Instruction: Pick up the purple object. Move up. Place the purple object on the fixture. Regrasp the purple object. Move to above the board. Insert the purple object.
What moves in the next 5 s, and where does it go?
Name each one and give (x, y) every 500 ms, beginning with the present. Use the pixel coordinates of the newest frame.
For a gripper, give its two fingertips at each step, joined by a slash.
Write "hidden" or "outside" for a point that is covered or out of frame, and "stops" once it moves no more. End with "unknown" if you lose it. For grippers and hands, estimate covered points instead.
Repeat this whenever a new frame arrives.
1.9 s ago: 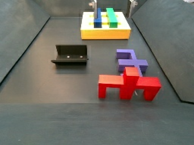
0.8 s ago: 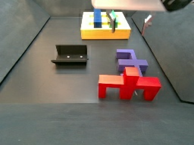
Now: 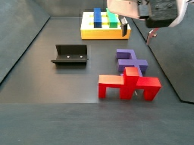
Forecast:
purple three-pronged block: (132, 65) (132, 65) (132, 65) (132, 65) (132, 65) (132, 65) (131, 65) (131, 64) (131, 64) (131, 63) (132, 59)
gripper: (124, 35)/(146, 43) (126, 40)/(143, 51) (129, 45)/(137, 58) (139, 50)/(145, 64) (138, 55)/(144, 69) (138, 58)/(143, 73) (138, 59)/(143, 73) (140, 63)/(142, 69) (139, 62)/(141, 69) (141, 62)/(143, 68) (141, 57)/(143, 63)

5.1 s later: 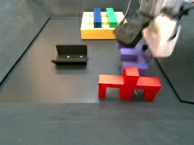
purple three-pronged block: (134, 55) (135, 53) (135, 53) (130, 49) (125, 46) (117, 43) (109, 44) (102, 43) (95, 39) (92, 35) (90, 32)
gripper: (143, 53)/(146, 59) (144, 51)/(147, 57) (144, 51)/(147, 57) (143, 50)/(145, 56) (135, 45)/(139, 50) (126, 38)/(130, 42) (117, 39)/(122, 42) (110, 38)/(115, 40) (101, 32)/(107, 35) (96, 28)/(104, 30) (91, 25)/(100, 27)

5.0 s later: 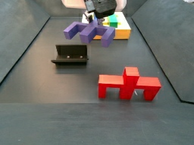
purple three-pronged block: (90, 32) (88, 32) (86, 33) (81, 35) (76, 38) (73, 43) (71, 47) (71, 48) stops
gripper: (91, 25)/(100, 27) (89, 25)/(98, 27) (85, 24)/(95, 25) (77, 28)/(87, 29) (71, 29)/(81, 29) (65, 33)/(75, 32) (65, 36)/(75, 36) (59, 37)/(81, 36) (58, 33)/(80, 32) (56, 32)/(78, 31) (55, 33)/(78, 31)

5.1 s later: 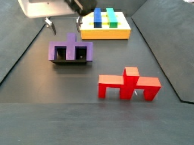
purple three-pronged block: (71, 49) (71, 49) (71, 49) (71, 49) (71, 49) (71, 49) (71, 49) (71, 49) (70, 48) (69, 48) (66, 34)
gripper: (55, 33)/(78, 30) (57, 31)/(80, 28) (58, 31)/(81, 30) (61, 31)/(83, 31) (60, 34)/(82, 34) (59, 36)/(81, 37) (59, 40)/(81, 40) (60, 41)/(81, 41) (66, 41)/(75, 41) stops

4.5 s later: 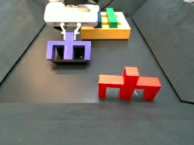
purple three-pronged block: (69, 48) (66, 34) (63, 19) hidden hidden hidden hidden hidden hidden (104, 1) (104, 3)
gripper: (65, 41)/(75, 41) (65, 41)/(75, 41) (60, 17)/(71, 17) outside outside outside outside outside outside outside outside

